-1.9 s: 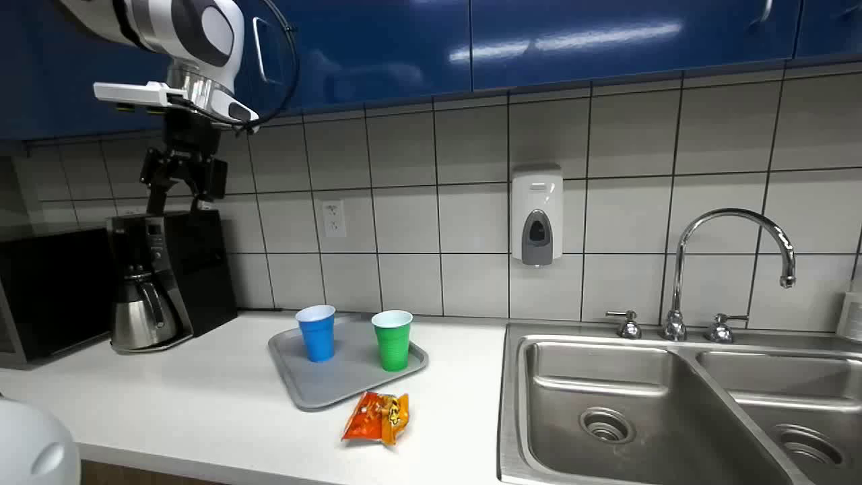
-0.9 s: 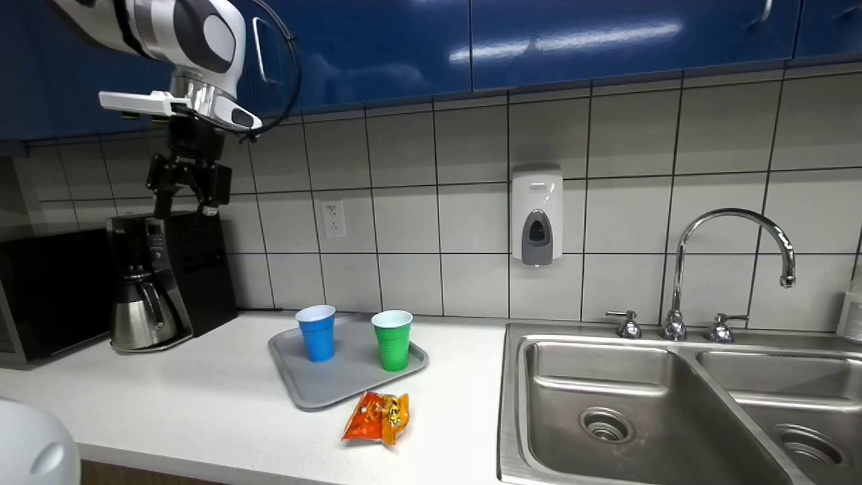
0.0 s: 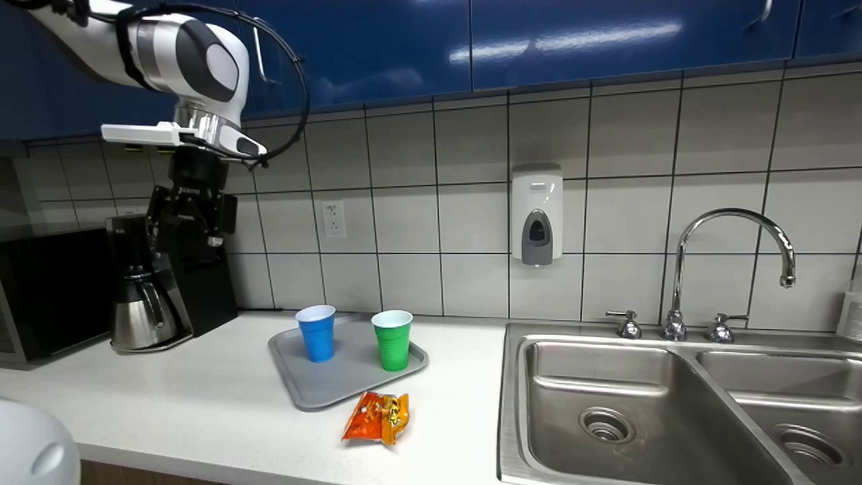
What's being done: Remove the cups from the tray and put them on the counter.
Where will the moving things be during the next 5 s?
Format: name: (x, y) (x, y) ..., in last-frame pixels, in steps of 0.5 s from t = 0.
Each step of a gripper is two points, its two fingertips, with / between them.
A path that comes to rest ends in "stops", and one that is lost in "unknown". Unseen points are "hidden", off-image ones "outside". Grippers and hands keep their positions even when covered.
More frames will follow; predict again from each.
gripper: (210, 261)/(166, 253) (224, 290)/(181, 284) (253, 297)/(210, 294) (273, 300)/(227, 299) (286, 304)/(240, 303) (298, 305)/(253, 307) (309, 307)/(265, 311) (312, 306)/(269, 311) (310, 315)/(268, 320) stops

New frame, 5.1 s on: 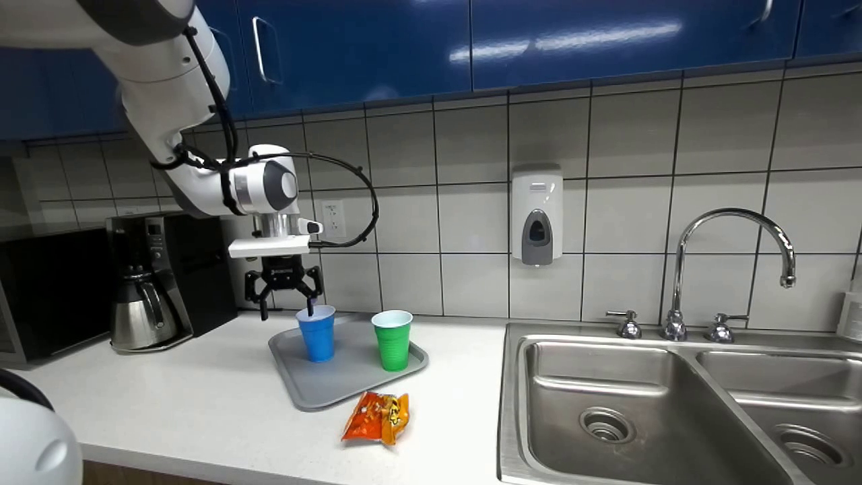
blue plastic cup: (317, 333) (317, 333) (317, 333) (317, 333) (317, 333) (317, 333) (317, 333) (317, 330) (317, 328) (304, 321) (279, 320)
gripper: (311, 315)/(268, 320) (313, 313)/(271, 319) (316, 318)/(276, 325) (318, 313)/(280, 321) (320, 317)/(282, 325) (320, 322)/(283, 330) (314, 329)/(293, 334) (304, 332)/(303, 332) (304, 326)/(303, 326) (294, 318)/(293, 319) (266, 317)/(266, 317)

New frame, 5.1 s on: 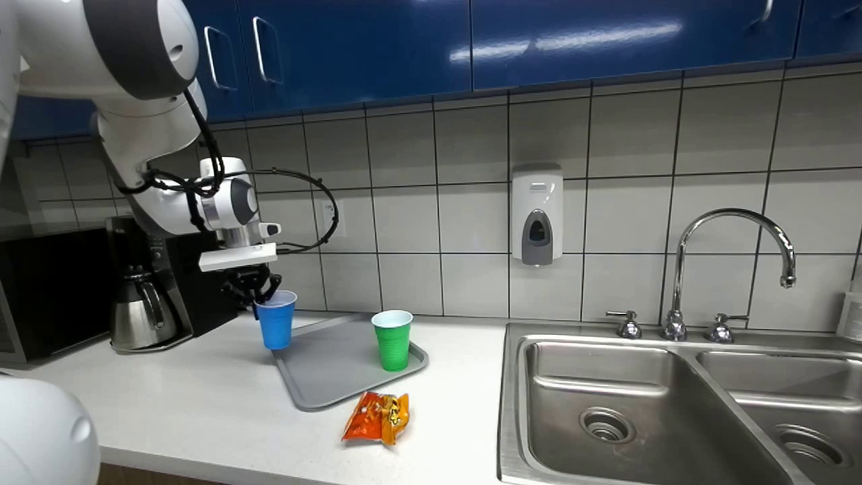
blue plastic cup: (276, 319) (247, 323) (237, 329) (237, 333) (236, 334) (236, 336) (234, 346) (233, 356) stops
gripper: (261, 317)/(261, 318) (230, 322)/(229, 322) (222, 327)/(221, 327) (221, 331)/(220, 331) (221, 331)/(220, 332) (220, 333)/(220, 333) (225, 333)/(215, 336) (237, 327)/(200, 335) (240, 324)/(196, 333) (240, 324)/(196, 333) (245, 319)/(202, 328)

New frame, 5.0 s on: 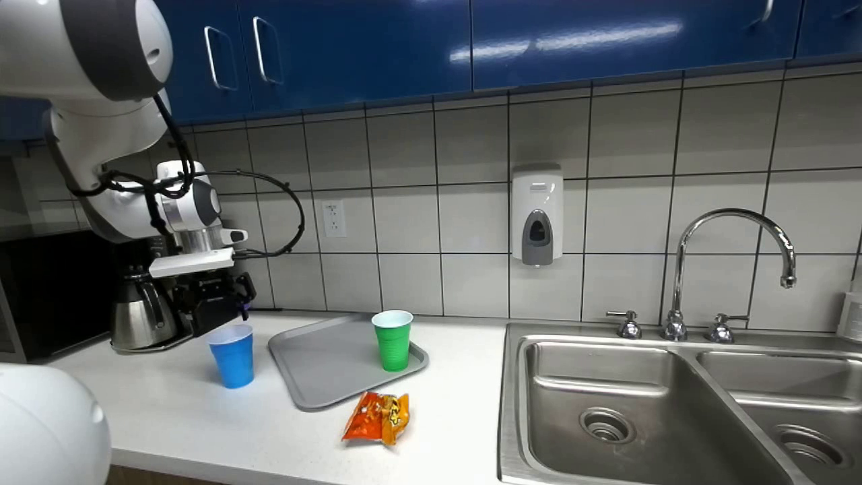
gripper: (245, 319)/(202, 328) (254, 295)/(213, 304) (254, 279)/(212, 288) (275, 271)/(234, 282) (305, 267)/(266, 280) (334, 272)/(297, 286) (361, 277)/(323, 291) (374, 286)/(337, 299) (384, 297)/(348, 310) (391, 306)/(355, 319) (394, 314)/(360, 326)

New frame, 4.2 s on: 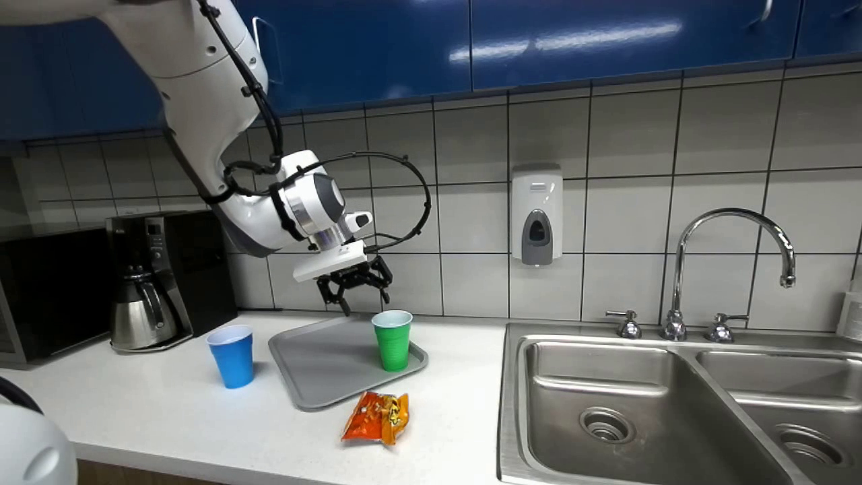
green plastic cup: (392, 339) (392, 339) (392, 339) (393, 339) (394, 339) (396, 338) (395, 324) (399, 310) (411, 311) (426, 322) (436, 340)
gripper: (386, 301)/(350, 314) (393, 309)/(358, 322) (394, 318)/(359, 331) (397, 324)/(362, 337) (392, 332)/(373, 339) (383, 336)/(382, 336) (382, 322)/(381, 322) (384, 305)/(383, 305) (398, 307)/(397, 307) (411, 318)/(410, 318) (423, 335)/(422, 336)

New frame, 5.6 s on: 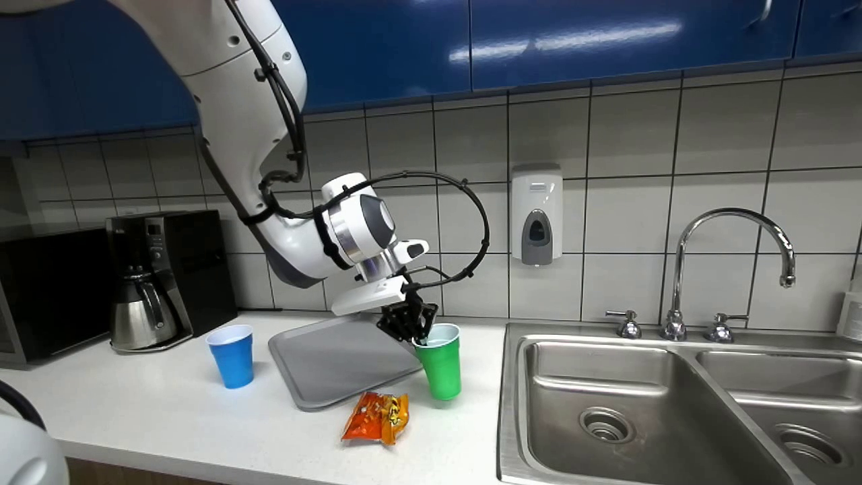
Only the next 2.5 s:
gripper: (425, 354)/(424, 354) (424, 362)/(423, 362) (431, 362)/(415, 365) (439, 343)/(402, 350) (425, 313)/(386, 321) (388, 288)/(349, 299)

